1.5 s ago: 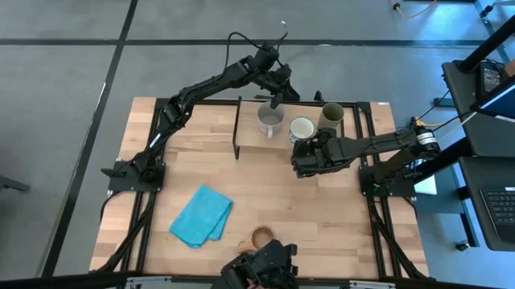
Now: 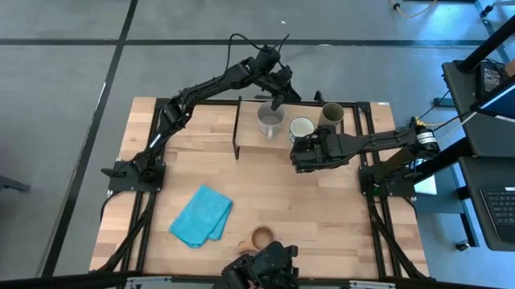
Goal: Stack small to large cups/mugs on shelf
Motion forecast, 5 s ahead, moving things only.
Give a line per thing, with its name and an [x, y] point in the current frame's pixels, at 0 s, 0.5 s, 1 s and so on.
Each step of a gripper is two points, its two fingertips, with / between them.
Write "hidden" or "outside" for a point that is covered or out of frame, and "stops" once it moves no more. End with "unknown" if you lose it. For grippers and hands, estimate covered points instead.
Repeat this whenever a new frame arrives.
robot's left gripper: [301, 100]/[300, 102] [301, 100]/[300, 102] [301, 100]/[300, 102] [301, 100]/[300, 102] [301, 100]/[300, 102] [299, 101]/[299, 103] [299, 101]/[299, 103] [299, 101]/[299, 103] [300, 103]/[300, 106] [304, 104]/[303, 106] [305, 111]/[304, 113]
robot's right gripper: [316, 142]/[319, 143] [317, 140]/[319, 141] [317, 139]/[320, 139] [317, 138]/[320, 138] [316, 140]/[319, 140] [311, 145]/[314, 145] [310, 146]/[313, 147] [309, 141]/[312, 142] [305, 145]/[308, 145] stops

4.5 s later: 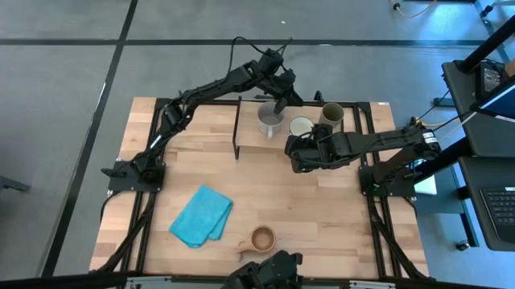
robot's right gripper: [303, 144]/[306, 144] [303, 142]/[306, 143] [304, 137]/[307, 138] [304, 137]/[307, 137] [304, 137]/[307, 137] [305, 135]/[307, 135] stops

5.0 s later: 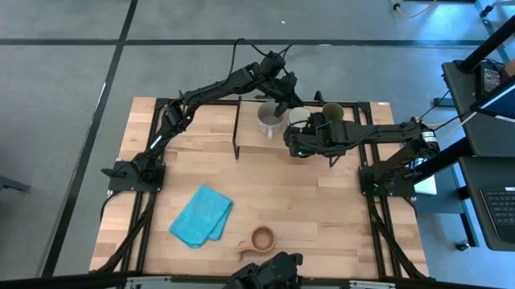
robot's left gripper: [304, 106]/[304, 109] [298, 102]/[298, 104] [297, 106]/[297, 108] [298, 102]/[298, 104] [295, 93]/[295, 96] [288, 92]/[288, 94] [268, 112]/[268, 115] [249, 137]/[250, 141] [260, 155]/[261, 158] [259, 126]/[260, 129] [251, 112]/[252, 114]
robot's right gripper: [305, 131]/[308, 131] [307, 132]/[310, 132] [308, 135]/[311, 134] [308, 134]/[311, 134] [308, 135]/[311, 134] [309, 140]/[312, 140] [303, 156]/[306, 155] [301, 179]/[303, 178] [300, 203]/[303, 201] [303, 184]/[305, 183] [307, 158]/[310, 158]

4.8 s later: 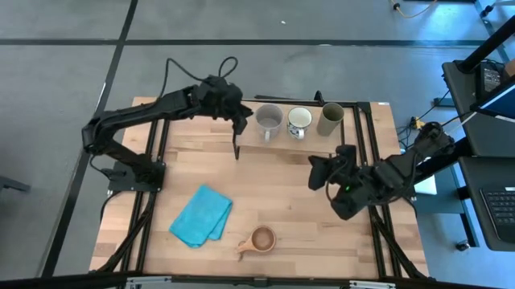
robot's left gripper: [252, 111]/[253, 114] [265, 106]/[266, 108] [287, 110]/[287, 112] [284, 111]/[284, 113] [287, 113]/[287, 116] [287, 111]/[287, 113] [261, 103]/[262, 106] [244, 116]/[245, 118] [251, 122]/[252, 124] [255, 123]/[256, 125] [257, 127]/[258, 129]
robot's right gripper: [309, 158]/[311, 158] [311, 147]/[314, 147] [314, 143]/[317, 143] [319, 141]/[321, 141] [319, 142]/[322, 142] stops

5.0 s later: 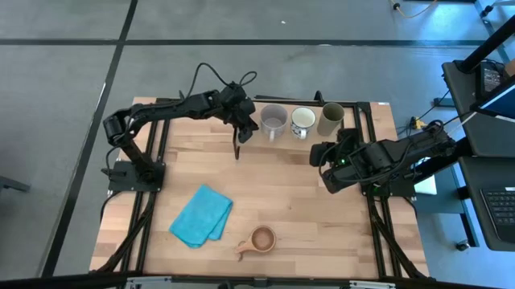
robot's left gripper: [258, 127]/[258, 129] [254, 116]/[254, 118] [229, 146]/[230, 149] [225, 185]/[226, 191] [227, 220]/[228, 225] [240, 242]/[241, 247] [242, 247]/[244, 251] [240, 247]/[242, 253] [240, 251]/[242, 256] [249, 227]/[252, 231] [254, 219]/[257, 224]
robot's right gripper: [323, 143]/[325, 143] [323, 144]/[325, 144] [322, 146]/[325, 146] [313, 164]/[324, 161] [309, 185]/[319, 182] [307, 195]/[317, 191] [309, 199]/[319, 194] stops

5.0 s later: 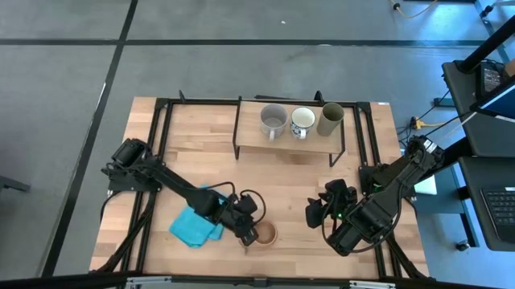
wooden cup with handle: [262, 234] [262, 234] [262, 234] [261, 235] [259, 232] [256, 216] [253, 203] stops
robot's left gripper: [254, 219]/[257, 224] [260, 219]/[261, 224] [262, 216]/[262, 222] [262, 217]/[262, 223] [261, 220]/[262, 226] [255, 216]/[255, 217] [247, 191]/[247, 191] [247, 193]/[248, 194] [245, 191]/[249, 194] [244, 186]/[247, 190] [253, 191]/[254, 195]

